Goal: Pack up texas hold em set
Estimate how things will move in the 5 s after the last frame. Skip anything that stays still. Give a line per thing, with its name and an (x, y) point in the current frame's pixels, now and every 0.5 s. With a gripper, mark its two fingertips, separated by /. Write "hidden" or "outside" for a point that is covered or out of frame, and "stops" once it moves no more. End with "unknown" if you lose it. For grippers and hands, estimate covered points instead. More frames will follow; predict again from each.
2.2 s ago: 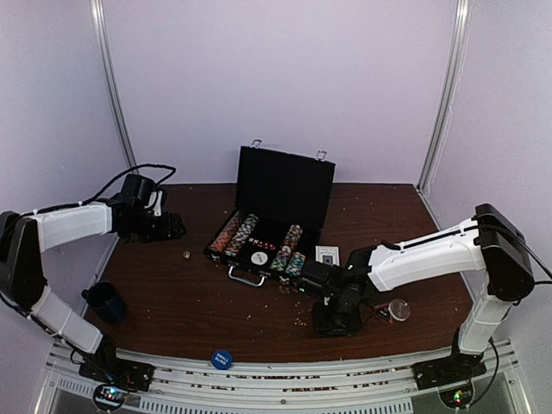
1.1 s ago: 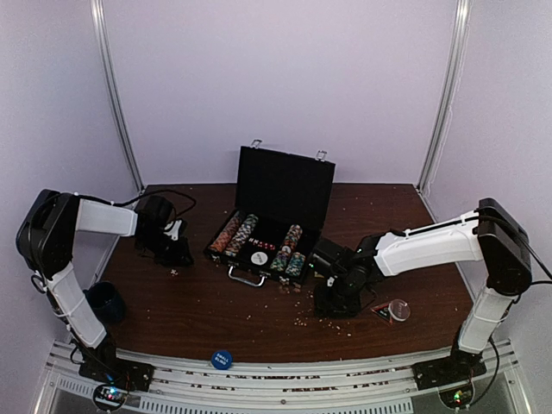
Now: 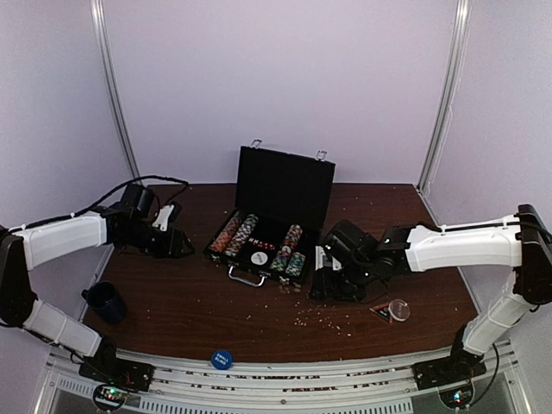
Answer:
blue small blind button: (222, 360) (222, 360) (222, 360) (222, 360) (222, 360) (220, 360) (219, 360) (220, 358) (227, 346) (255, 297) (280, 236)
left gripper: (190, 255)/(194, 250) (202, 314)/(207, 310) (200, 339)/(205, 335) (202, 346)/(207, 343) (206, 354)/(210, 350) (209, 359)/(213, 356) (211, 360)/(214, 356) (210, 359)/(214, 356) (211, 346)/(216, 342) (210, 298)/(214, 292) (196, 241)/(198, 234)
right gripper: (309, 296)/(318, 301) (286, 319)/(296, 325) (245, 345)/(256, 354) (222, 356)/(234, 366) (221, 357)/(232, 368) (219, 357)/(229, 368) (218, 357)/(227, 368) (219, 356)/(226, 365) (226, 344)/(230, 353) (254, 293)/(258, 302) (280, 230)/(285, 237)

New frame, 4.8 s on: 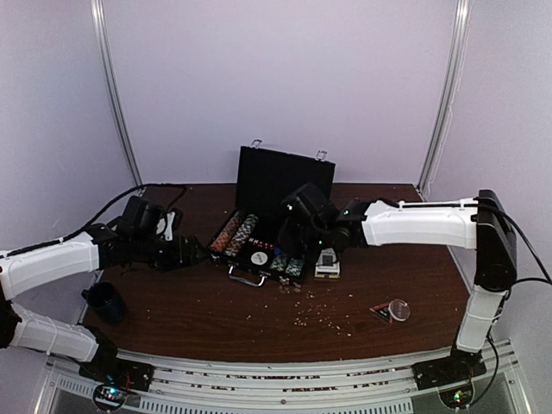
blue small blind button: (279, 252) (280, 221) (269, 230) (269, 233) stops
left gripper: (204, 260)/(207, 254) (188, 222)/(190, 215) (186, 223)/(188, 216) (187, 226)/(188, 219) (187, 228)/(189, 221) (184, 234)/(192, 225) (178, 241)/(197, 230) (175, 247)/(203, 235) (177, 247)/(201, 237) (178, 247)/(199, 239) (181, 246)/(197, 240)
right gripper: (279, 246)/(284, 253) (281, 215)/(285, 222) (270, 225)/(274, 231) (271, 224)/(277, 232) (272, 223)/(280, 234) (295, 217)/(305, 227) (328, 211)/(340, 219) (358, 204)/(371, 211) (358, 207)/(372, 214) (359, 211)/(372, 217) (358, 213)/(372, 219)

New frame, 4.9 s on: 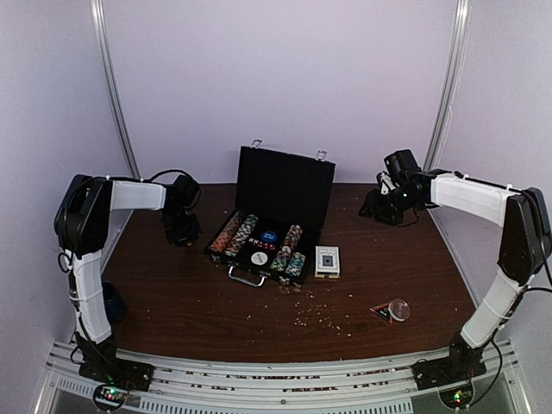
left gripper: (180, 247)/(198, 240) (184, 244)/(195, 241) (185, 243)/(192, 241) (227, 237)/(232, 235) (262, 238)/(267, 236) (259, 243)/(265, 243) stops
right gripper: (359, 213)/(373, 219) (357, 214)/(371, 220) (357, 214)/(371, 220) (372, 210)/(386, 216) (384, 208)/(398, 215) (382, 213)/(397, 220) (381, 214)/(397, 220) stops

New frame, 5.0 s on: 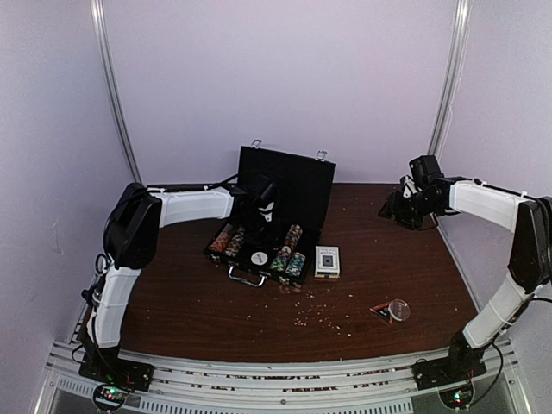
white card deck box: (327, 259) (327, 259) (327, 259) (327, 259) (327, 259) (327, 259) (327, 259) (327, 259) (327, 259) (324, 242) (275, 234)
left gripper: (256, 244)/(264, 245) (256, 244)/(264, 245) (254, 241)/(263, 242) (248, 223)/(252, 210) (211, 210)/(209, 187) (188, 218)/(186, 197) (189, 227)/(187, 206) (190, 228)/(189, 208) (191, 228)/(190, 207) (190, 228)/(189, 208) (183, 231)/(181, 211)
right gripper: (378, 215)/(393, 221) (378, 215)/(393, 221) (377, 215)/(393, 221) (384, 229)/(401, 235) (375, 251)/(395, 257) (333, 258)/(357, 263) (312, 262)/(341, 267) (312, 264)/(341, 269) (313, 264)/(341, 267) (310, 249)/(338, 251) (265, 237)/(285, 248)

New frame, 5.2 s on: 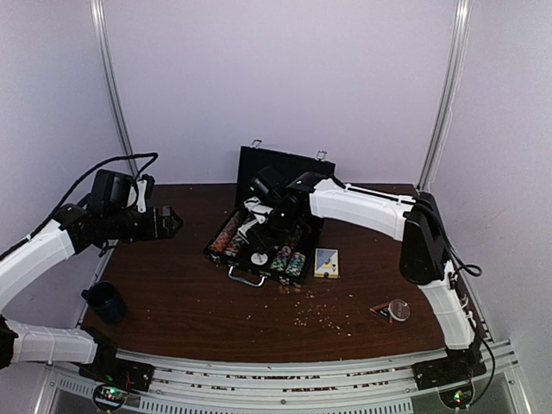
white card deck box: (253, 232) (252, 246) (258, 253) stops
left gripper: (180, 232)/(177, 212) (179, 229)/(174, 210) (179, 231)/(175, 211) (179, 229)/(174, 210) (180, 231)/(175, 211) (182, 232)/(178, 212) (182, 233)/(178, 213) (180, 233)/(176, 213) (176, 232)/(172, 212) (170, 230)/(166, 211) (169, 229)/(164, 209)
right gripper: (244, 233)/(260, 248) (243, 247)/(260, 263) (244, 249)/(263, 264) (257, 237)/(275, 245) (262, 246)/(275, 251) (260, 251)/(273, 257) (257, 253)/(270, 259) (264, 240)/(279, 246) (289, 234)/(309, 238) (311, 267)/(337, 271) (309, 271)/(340, 275)

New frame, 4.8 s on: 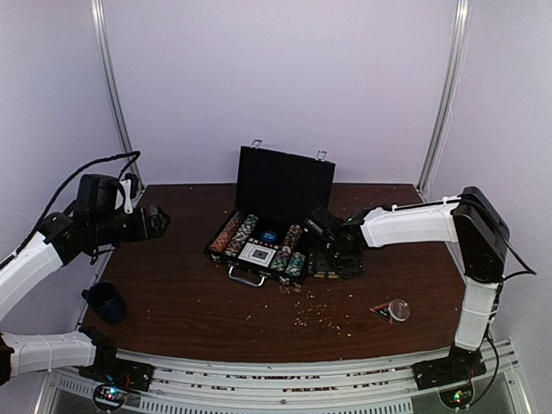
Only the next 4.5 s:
blue and yellow card deck box: (326, 263) (326, 263) (326, 263) (306, 251) (281, 246) (253, 253) (250, 253) (249, 253) (251, 235) (259, 224)
left gripper: (168, 229)/(164, 209) (170, 229)/(166, 210) (171, 230)/(166, 210) (197, 227)/(201, 211) (223, 231)/(233, 218) (241, 248)/(251, 234) (243, 252)/(252, 240) (245, 253)/(252, 244) (240, 233)/(247, 226) (245, 222)/(252, 214)
right gripper: (309, 271)/(340, 275) (310, 271)/(339, 274) (311, 273)/(337, 275) (298, 256)/(316, 268) (279, 247)/(290, 265) (256, 251)/(263, 269) (254, 252)/(260, 271) (253, 252)/(260, 273) (275, 240)/(286, 264) (316, 217)/(321, 238)

